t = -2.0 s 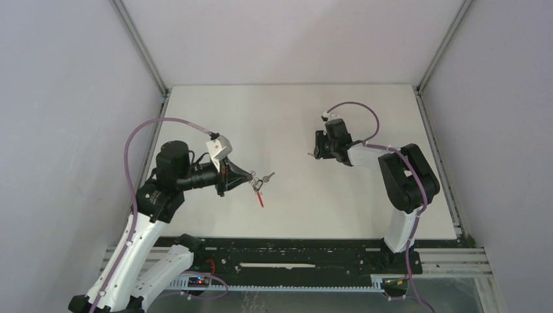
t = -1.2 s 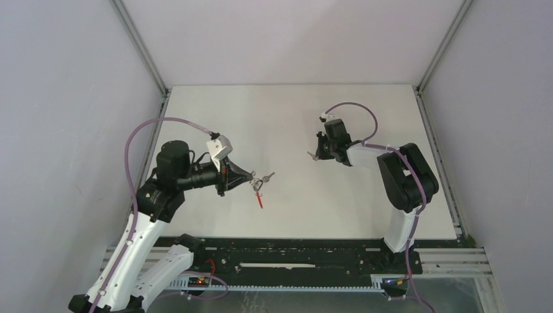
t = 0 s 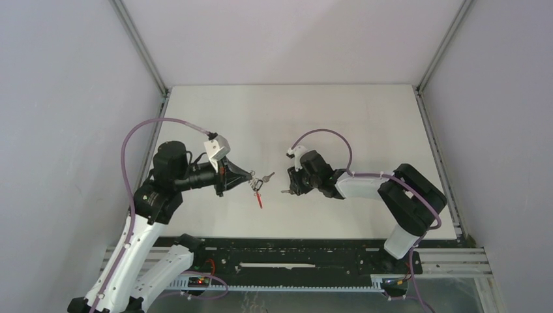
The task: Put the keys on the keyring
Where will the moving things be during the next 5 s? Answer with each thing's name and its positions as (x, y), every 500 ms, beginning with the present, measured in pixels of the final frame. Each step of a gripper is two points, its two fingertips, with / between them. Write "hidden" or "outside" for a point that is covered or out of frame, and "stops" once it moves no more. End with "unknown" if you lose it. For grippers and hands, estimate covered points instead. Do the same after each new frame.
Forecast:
robot's right gripper: (291, 188)/(296, 184) (287, 173)/(305, 162) (289, 179)/(304, 170) (293, 185)/(300, 180) (291, 185)/(296, 181) (290, 186)/(294, 182) (289, 187)/(294, 183) (291, 190)/(294, 187) (293, 188)/(293, 188) (286, 184)/(286, 184) (281, 189)/(281, 189)

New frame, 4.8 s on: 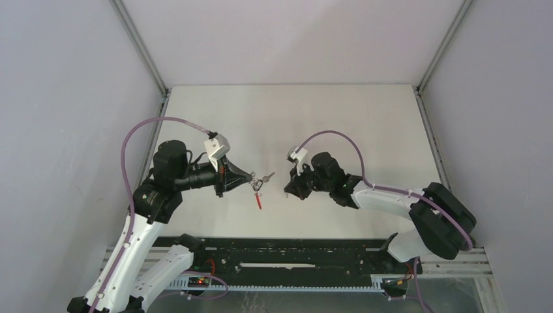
key with yellow tag: (287, 192) (273, 196) (267, 193) (266, 192) (264, 190) (285, 196) (288, 193) stops
robot's right gripper: (284, 189)/(284, 189) (273, 191)/(273, 191) (267, 188)/(267, 188) (266, 187)/(266, 187) (267, 182)/(267, 182) (289, 191)/(289, 191) (292, 188)/(292, 188) (290, 189)/(298, 185) (289, 194)/(300, 189) (292, 191)/(299, 187) (295, 189)/(295, 189)

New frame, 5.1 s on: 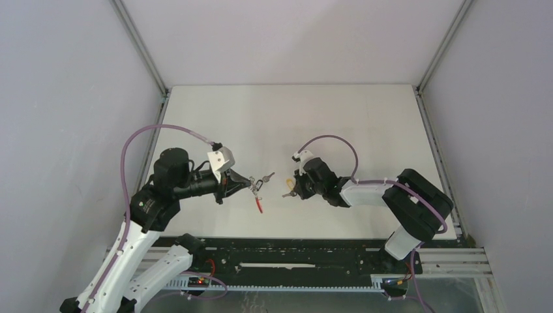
key with yellow tag: (289, 189) (289, 189) (280, 196) (271, 200) (264, 194) (260, 192) (257, 193) (259, 192) (259, 191) (258, 190) (254, 190)
robot's right gripper: (295, 189)/(295, 189) (294, 189)/(294, 189) (283, 189)/(283, 189) (271, 195)/(271, 195) (266, 186)/(266, 186) (259, 185)/(259, 185) (255, 185)/(255, 185) (255, 186)/(255, 186) (260, 184)/(260, 184) (257, 182)/(257, 182) (254, 180)/(254, 180)

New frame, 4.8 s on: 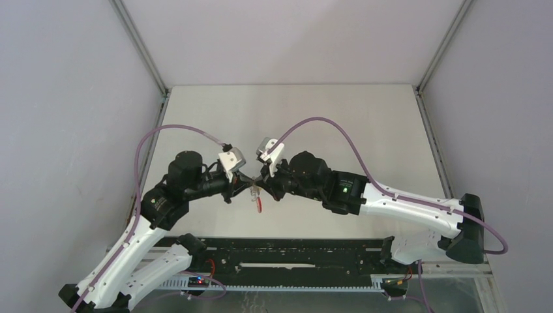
keyring with red tag: (257, 196) (257, 195) (257, 193) (257, 192) (256, 192) (255, 190) (256, 190) (259, 189) (262, 193) (265, 202) (267, 204)
key with yellow tag: (254, 191) (255, 190) (256, 188) (256, 187) (256, 187) (254, 183) (254, 183) (259, 182) (263, 185) (267, 194) (270, 198)
robot's left gripper: (254, 182)/(254, 182) (254, 180)/(254, 180) (253, 180)/(253, 180) (252, 180)/(252, 180) (251, 179)/(251, 179) (251, 178)/(251, 178) (251, 179)/(251, 179) (253, 176)/(253, 176) (259, 177)/(259, 177) (263, 187)/(263, 187) (264, 189)/(264, 189)
robot's right gripper: (255, 182)/(255, 182) (254, 178)/(254, 178) (253, 178)/(253, 178) (253, 177)/(253, 177) (254, 176)/(254, 176) (257, 173)/(257, 173) (258, 174)/(258, 174) (259, 173)/(259, 173) (270, 174)/(277, 161) (273, 183)/(272, 171) (267, 191)/(265, 181)

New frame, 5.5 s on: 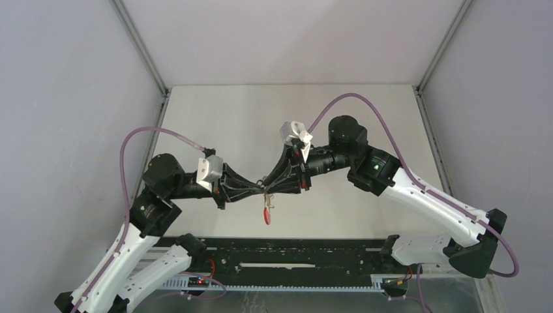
keyring with red tag: (267, 205) (269, 203) (263, 205) (264, 207) (264, 209) (262, 207) (263, 191) (266, 183) (263, 184) (260, 188) (264, 190)
key with yellow tag: (270, 200) (270, 196) (265, 197) (266, 201) (266, 204) (264, 200) (265, 180) stops
robot's left gripper: (264, 190)/(264, 190) (263, 182)/(264, 193) (261, 182)/(262, 189) (261, 191)/(261, 193) (261, 194)/(261, 194) (262, 192)/(262, 192) (262, 173)/(262, 173) (263, 168)/(263, 168) (262, 168)/(262, 168) (261, 170)/(261, 170) (261, 173)/(261, 173)
robot's right gripper: (264, 191)/(263, 184) (265, 184)/(265, 184) (261, 185)/(261, 185) (261, 189)/(261, 189) (259, 192)/(259, 192) (267, 191)/(268, 174) (277, 181)/(278, 166) (270, 175)/(270, 163) (266, 171)/(265, 169) (267, 172)/(267, 172) (266, 178)/(266, 177)

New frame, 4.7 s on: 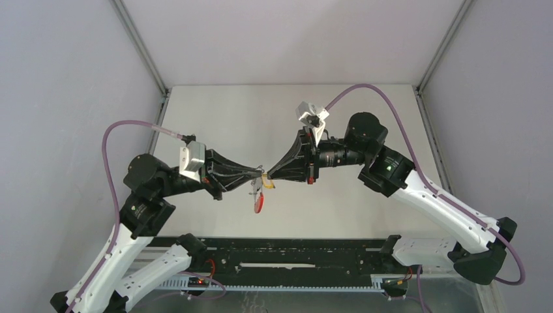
keyring with red tag: (259, 190) (266, 190) (263, 191) (262, 191) (263, 193) (264, 197) (264, 201) (263, 204) (263, 202) (266, 191) (270, 188)
key with yellow tag: (267, 182) (266, 181) (267, 183) (266, 183) (266, 185) (266, 189) (267, 193) (267, 196) (267, 195) (269, 184) (272, 182)
robot's left gripper: (261, 172)/(261, 172) (262, 172)/(262, 172) (262, 172)/(262, 172) (262, 172)/(262, 172) (262, 172)/(262, 175) (263, 173)/(264, 180) (264, 183)/(264, 183) (264, 188)/(264, 189) (264, 191)/(264, 191) (262, 176)/(262, 176) (263, 170)/(263, 170)
robot's right gripper: (267, 176)/(267, 176) (268, 179)/(268, 170) (270, 173)/(269, 158) (263, 171)/(262, 168) (263, 169)/(263, 169) (262, 175)/(262, 175) (263, 182)/(263, 182) (263, 185)/(263, 185) (262, 188)/(262, 188) (284, 174)/(286, 160) (276, 170)/(276, 155)

